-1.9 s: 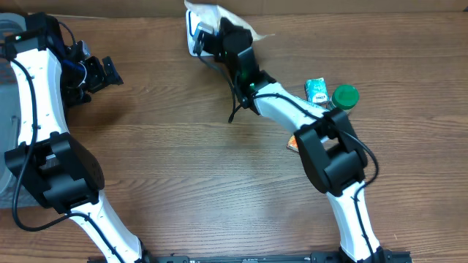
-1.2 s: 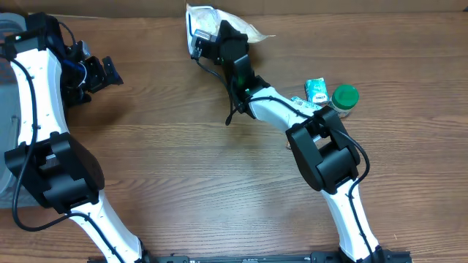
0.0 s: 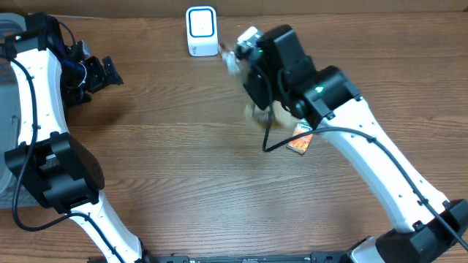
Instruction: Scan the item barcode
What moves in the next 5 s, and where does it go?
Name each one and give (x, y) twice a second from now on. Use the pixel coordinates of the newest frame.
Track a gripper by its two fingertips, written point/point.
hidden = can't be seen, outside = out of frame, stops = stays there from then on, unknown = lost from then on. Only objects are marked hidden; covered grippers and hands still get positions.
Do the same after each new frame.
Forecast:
beige and brown snack pouch: (258, 89) (282, 118) (287, 132) (282, 130) stops
robot's right gripper: (254, 80)/(256, 79) (282, 106)/(284, 106) (281, 116)/(306, 116) (285, 103)/(317, 102) (313, 122)/(352, 108) (322, 134)/(363, 122) (318, 132)/(359, 119) (314, 150)/(352, 134) (311, 155)/(347, 140) (308, 158)/(343, 145) (308, 158)/(342, 145)

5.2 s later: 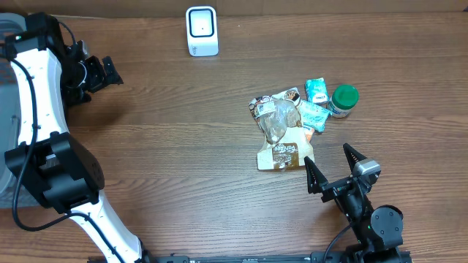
robot's left gripper: (91, 98)/(122, 81) (91, 98)/(121, 81) (91, 88)/(123, 73) (161, 67)/(203, 72) (167, 51)/(212, 65) (162, 97)/(202, 115) (142, 139)/(182, 151) (142, 149)/(180, 160) stops

